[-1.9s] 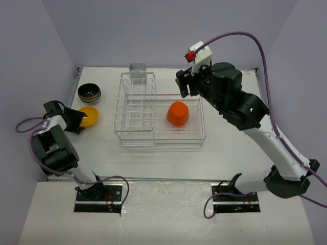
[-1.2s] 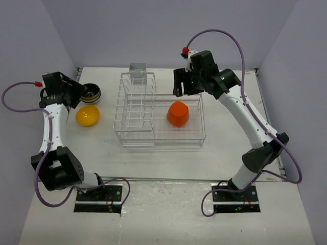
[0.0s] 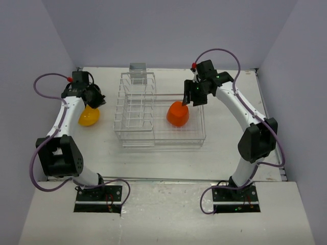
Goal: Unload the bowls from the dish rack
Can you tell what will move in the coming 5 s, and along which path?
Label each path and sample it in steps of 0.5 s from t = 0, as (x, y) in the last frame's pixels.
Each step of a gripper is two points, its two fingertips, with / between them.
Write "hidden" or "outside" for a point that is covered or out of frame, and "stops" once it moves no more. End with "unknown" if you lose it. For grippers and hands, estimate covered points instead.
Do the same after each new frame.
orange bowl: (178, 114) (178, 114) (178, 114) (178, 114) (175, 114) (166, 114) (161, 115) (159, 114) (153, 111) stops
robot's left gripper: (105, 102)/(105, 102) (121, 109)/(121, 109) (122, 112)/(122, 112) (122, 113)/(122, 113) (122, 114)/(122, 114) stops
robot's right gripper: (183, 104)/(193, 105) (187, 107)/(193, 107) (189, 109)/(194, 109) (190, 109)/(194, 110) (187, 109)/(191, 110) (175, 111)/(179, 110) (172, 116)/(175, 116) (169, 121)/(172, 121) (154, 121)/(156, 121) (160, 117)/(165, 118) (154, 110)/(167, 114)

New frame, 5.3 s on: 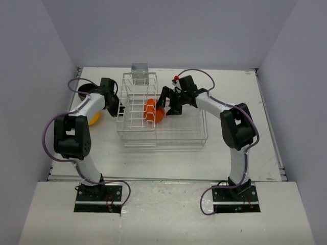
orange bowl: (154, 111) (153, 110) (151, 109) (148, 110) (147, 113) (147, 113) (147, 113) (143, 113) (138, 115) stops
robot's right gripper: (155, 109)/(166, 114) (153, 107)/(164, 113) (152, 106)/(163, 112) (149, 107)/(159, 112) (148, 113)/(159, 117) (157, 108)/(159, 108) (160, 110)/(160, 110) (150, 110)/(150, 110) (148, 113)/(148, 113) (150, 118)/(153, 119) (149, 116)/(153, 119)

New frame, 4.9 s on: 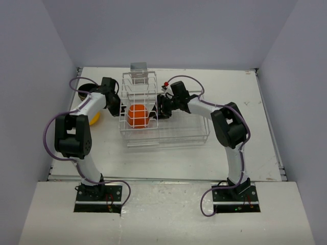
orange bowl: (138, 116) (138, 116) (138, 115) (137, 114) (136, 112) (135, 110) (135, 109) (135, 106) (136, 105) (136, 103) (138, 103)
robot's right gripper: (149, 116)/(153, 119) (147, 114)/(152, 117) (146, 114)/(153, 118) (144, 113)/(150, 117) (144, 111)/(148, 115) (143, 110)/(146, 113) (141, 112)/(143, 115) (141, 112)/(143, 114) (144, 107)/(146, 110) (142, 101)/(143, 105) (141, 100)/(141, 100)

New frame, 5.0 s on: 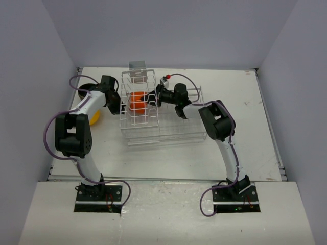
orange bowl: (138, 103) (139, 105) (141, 107) (145, 104) (162, 101) (181, 90) (211, 90) (246, 106) (247, 116) stops
robot's left gripper: (125, 113)/(125, 113) (127, 112)/(127, 112) (126, 113)/(126, 113) (126, 114)/(126, 114) (125, 113)/(125, 113) (123, 113)/(123, 113) (117, 115)/(117, 115) (111, 112)/(112, 112) (110, 107)/(111, 106) (107, 105)/(111, 103) (102, 98)/(108, 94)
robot's right gripper: (141, 100)/(141, 100) (142, 102)/(142, 102) (144, 104)/(144, 104) (147, 103)/(147, 103) (164, 103)/(164, 103) (179, 91)/(179, 91) (207, 78)/(207, 78) (238, 104)/(238, 104) (238, 115)/(238, 115) (234, 116)/(240, 118) (226, 89)/(245, 96)

